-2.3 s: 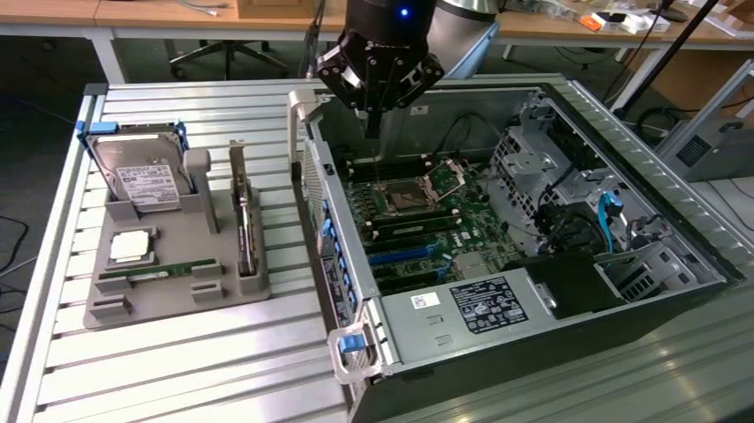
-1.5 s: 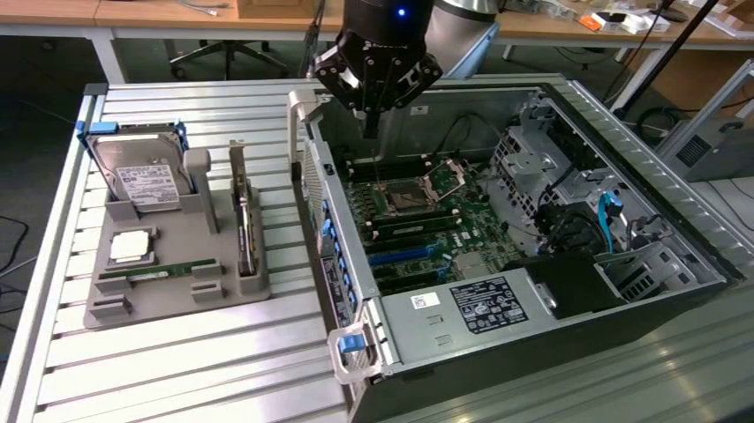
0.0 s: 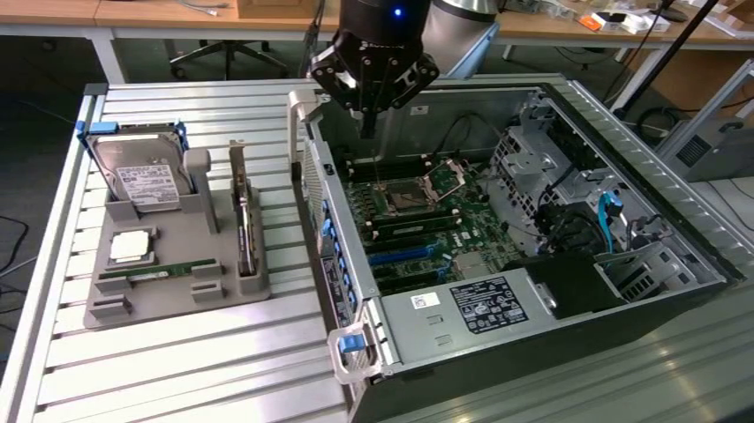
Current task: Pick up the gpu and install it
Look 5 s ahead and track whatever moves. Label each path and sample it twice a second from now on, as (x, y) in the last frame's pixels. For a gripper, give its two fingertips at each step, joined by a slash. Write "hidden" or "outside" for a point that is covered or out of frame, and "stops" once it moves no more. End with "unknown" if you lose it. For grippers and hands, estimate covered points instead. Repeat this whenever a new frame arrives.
gripper: (365, 131)/(365, 131) (364, 132)/(364, 132) (363, 132)/(362, 132) (360, 132)/(359, 132) (356, 132)/(356, 132) (353, 132)/(352, 132) (350, 133)/(350, 133) (348, 133)/(347, 133) (345, 133)/(345, 133) stops

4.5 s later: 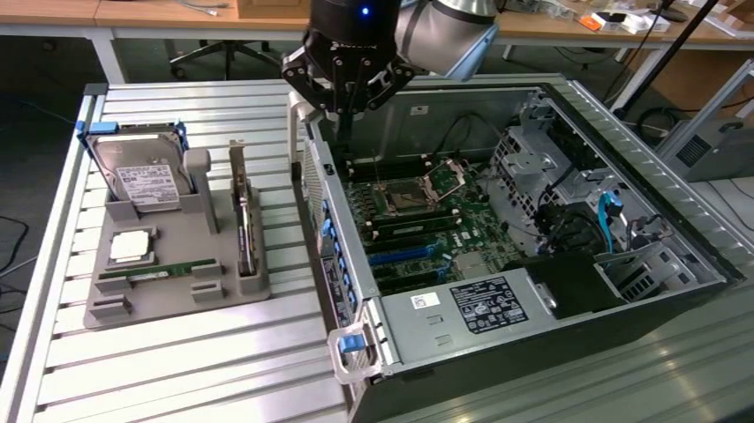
gripper: (342, 133)/(342, 133) (340, 133)/(339, 133) (337, 134)/(337, 134) (335, 134)/(334, 134) (331, 134)/(331, 134) (328, 134)/(328, 134) (326, 135)/(325, 135) (323, 135)/(322, 135) (320, 135)/(319, 135) (316, 135)/(315, 135) (313, 136)/(312, 136)

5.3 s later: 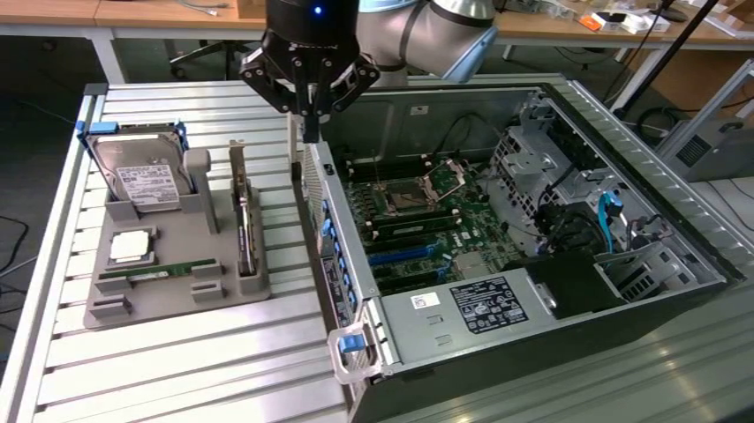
gripper: (311, 136)/(310, 136) (307, 136)/(307, 136) (304, 136)/(304, 136) (301, 137)/(300, 137) (298, 137)/(297, 137) (294, 137)/(294, 137) (291, 137)/(291, 137) (287, 138)/(286, 138) (283, 138)/(282, 138) (279, 138)/(279, 138) (276, 139)/(275, 139)

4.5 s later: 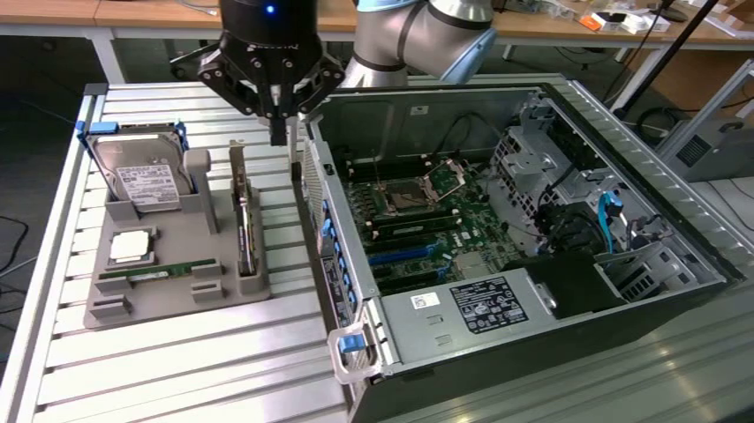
gripper: (279, 138)/(279, 138) (276, 139)/(275, 139) (273, 139)/(272, 139) (269, 139)/(268, 139) (265, 140)/(265, 140) (260, 140)/(260, 140) (257, 140)/(256, 140) (253, 141)/(253, 141) (249, 141)/(249, 141) (246, 141)/(245, 141) (241, 142)/(241, 142)

